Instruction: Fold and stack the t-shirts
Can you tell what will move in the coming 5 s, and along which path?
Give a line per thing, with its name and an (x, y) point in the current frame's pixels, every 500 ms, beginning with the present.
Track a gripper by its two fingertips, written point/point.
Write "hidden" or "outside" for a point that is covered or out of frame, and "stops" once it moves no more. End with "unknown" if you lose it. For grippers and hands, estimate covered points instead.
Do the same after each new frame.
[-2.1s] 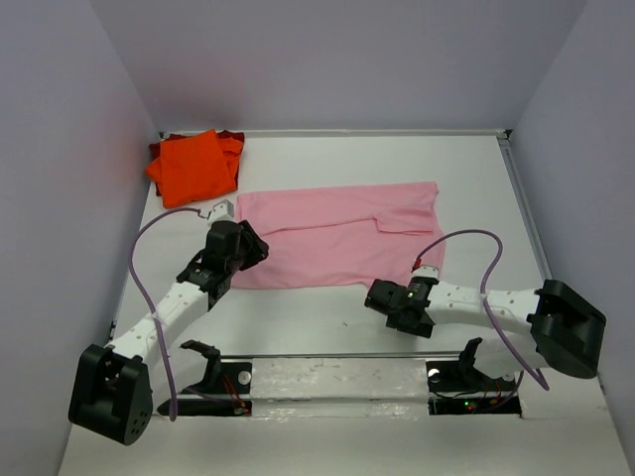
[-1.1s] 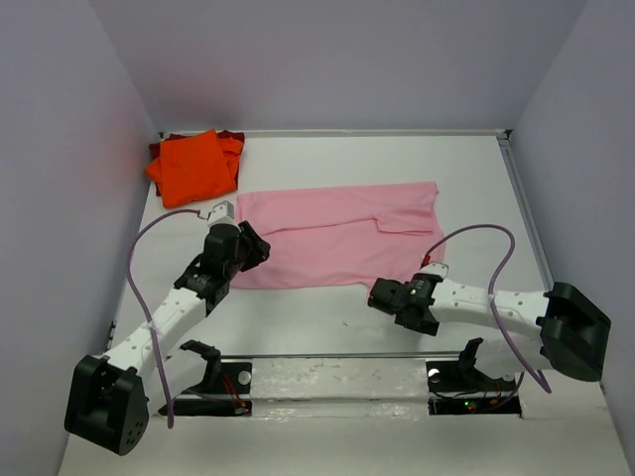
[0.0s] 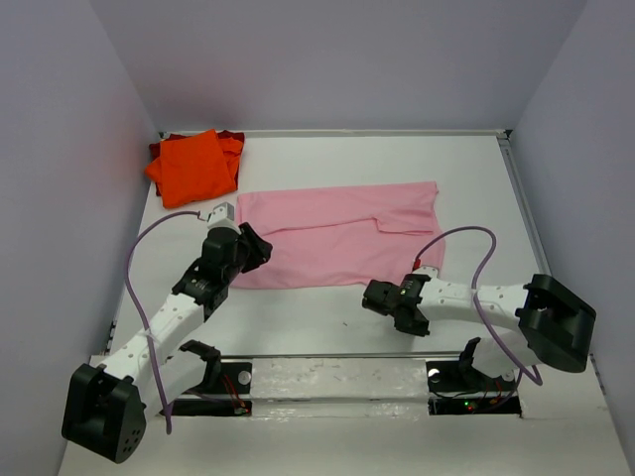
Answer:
robot's left gripper: (258, 249)/(270, 244) (258, 248)/(270, 244) (259, 247)/(271, 243) (260, 247)/(273, 242) (260, 249)/(273, 244) (255, 253)/(268, 248) (234, 273)/(248, 263) (230, 288)/(244, 277) (227, 285)/(239, 275) (232, 285)/(237, 280) (236, 284)/(237, 282)
robot's right gripper: (411, 328)/(417, 329) (412, 327)/(412, 327) (412, 325)/(421, 328) (416, 326)/(421, 328) (414, 327)/(414, 327) (403, 298)/(403, 298) (400, 290)/(400, 290) stops

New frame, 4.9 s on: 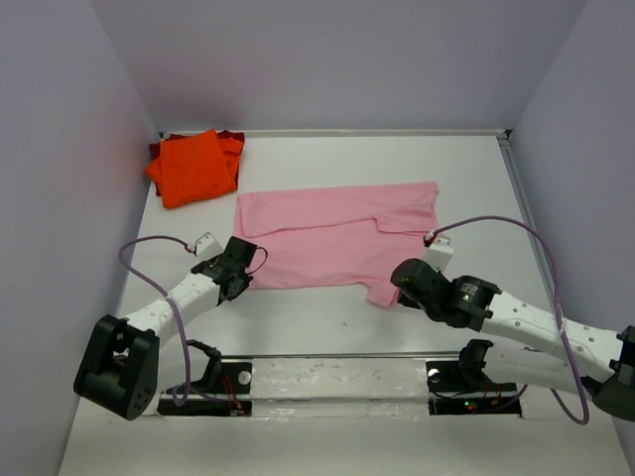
pink t-shirt: (342, 239) (342, 239) (342, 239) (342, 238) (341, 235) (342, 231) (342, 227) (343, 223) (345, 221) stops
robot's left gripper: (237, 284)/(237, 284) (227, 291)/(242, 279) (230, 290)/(234, 287) (232, 283)/(232, 283) (234, 266)/(234, 266) (239, 249)/(239, 249) (236, 239)/(236, 239) (243, 228)/(243, 228) (247, 220)/(247, 220) (239, 221)/(239, 221) (244, 211)/(244, 211)
robot's right gripper: (401, 288)/(401, 288) (401, 288)/(401, 288) (403, 289)/(403, 289) (405, 286)/(405, 286) (416, 254)/(416, 254) (422, 242)/(422, 242) (437, 231)/(437, 231) (437, 217)/(437, 217) (435, 202)/(435, 202) (439, 204)/(439, 204) (429, 201)/(438, 203)

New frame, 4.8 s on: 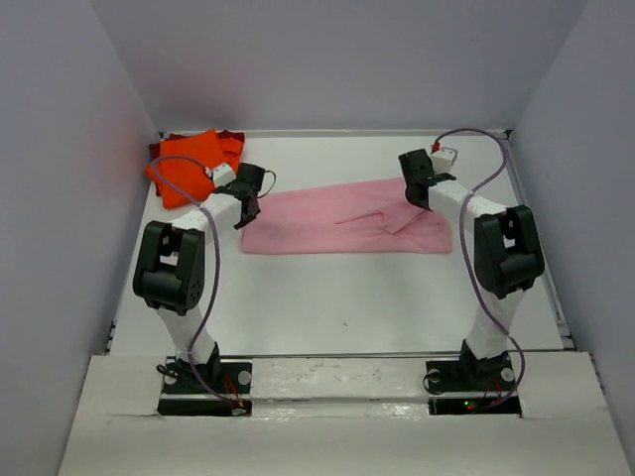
robot's left gripper: (241, 220)/(241, 220) (243, 183)/(243, 183) (244, 183)/(244, 183) (243, 180)/(243, 180) (242, 180)/(242, 180) (243, 180)/(243, 180) (243, 180)/(243, 180) (242, 180)/(242, 180) (242, 180)/(242, 180) (264, 203)/(264, 203) (272, 222)/(272, 222)
robot's right gripper: (436, 202)/(436, 202) (423, 197)/(433, 199) (386, 215)/(397, 215) (387, 225)/(396, 226) (392, 230)/(392, 230) (390, 220)/(390, 220) (391, 235)/(398, 235) (391, 242)/(397, 242) (384, 231)/(390, 231) stops

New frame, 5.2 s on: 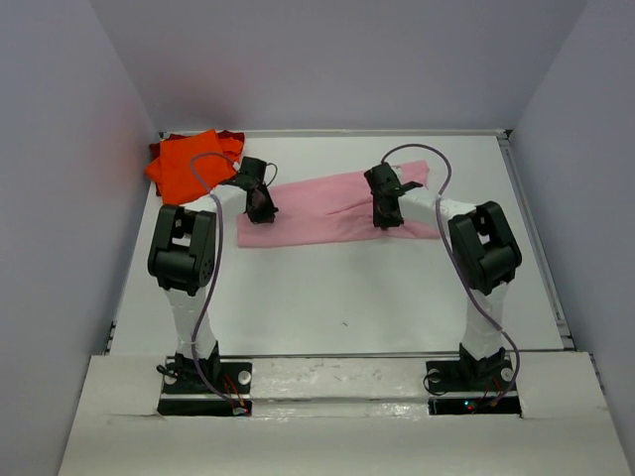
pink t-shirt: (339, 208) (339, 205) (339, 203) (339, 202) (339, 202) (339, 202) (342, 200) (354, 192) (367, 186) (364, 187) (358, 189)
robot's left gripper: (273, 220)/(273, 220) (274, 221)/(274, 221) (274, 221)/(274, 221) (274, 221)/(274, 221) (274, 221)/(274, 221) (271, 218)/(271, 218) (235, 175)/(262, 166) (237, 181)/(265, 173) (236, 181)/(263, 172) (218, 179)/(245, 167) (217, 178)/(244, 166)
robot's right gripper: (382, 224)/(387, 224) (378, 215)/(383, 214) (380, 204)/(385, 204) (376, 179)/(382, 179) (366, 182)/(379, 182) (376, 193)/(399, 193) (383, 197)/(405, 199) (403, 181)/(423, 184) (407, 166)/(429, 171) (305, 192)/(325, 190) (274, 213)/(293, 211)

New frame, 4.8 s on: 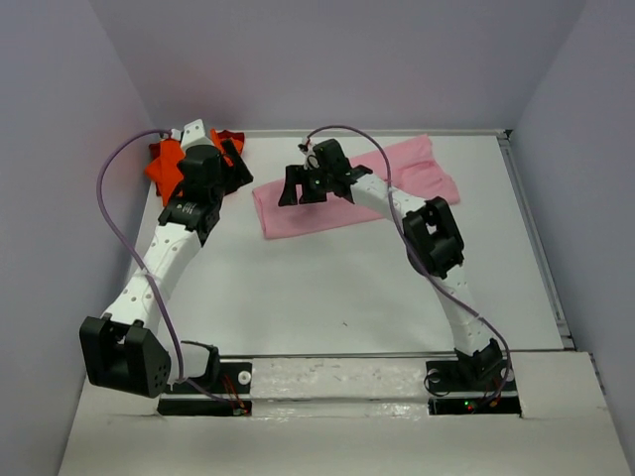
pink t-shirt: (357, 188) (360, 191) (362, 194) (386, 236) (391, 240) (390, 240) (389, 240) (384, 239) (375, 238) (369, 237) (369, 237)
robot's left gripper: (217, 177)/(244, 166) (217, 178)/(244, 166) (218, 178)/(245, 166) (220, 177)/(247, 166) (222, 178)/(249, 167) (226, 177)/(252, 167) (232, 178)/(258, 169) stops
robot's right gripper: (279, 205)/(298, 203) (266, 215)/(285, 213) (276, 233)/(295, 231) (345, 303)/(368, 300) (344, 238)/(373, 235) (355, 167)/(379, 171) (391, 160)/(416, 166) (374, 166)/(397, 173) (349, 163)/(365, 172) (337, 162)/(352, 169) (333, 185)/(359, 173)

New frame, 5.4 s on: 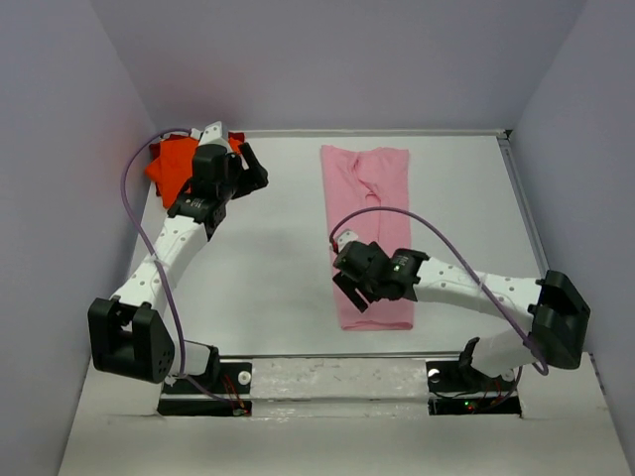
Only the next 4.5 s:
robot's right gripper: (361, 295)/(383, 275) (359, 330)/(378, 306) (364, 335)/(381, 311) (368, 335)/(381, 314) (372, 328)/(382, 310) (353, 323)/(366, 304) (350, 311)/(369, 291) (356, 238)/(380, 231) (347, 155)/(369, 152) (356, 173)/(375, 173)

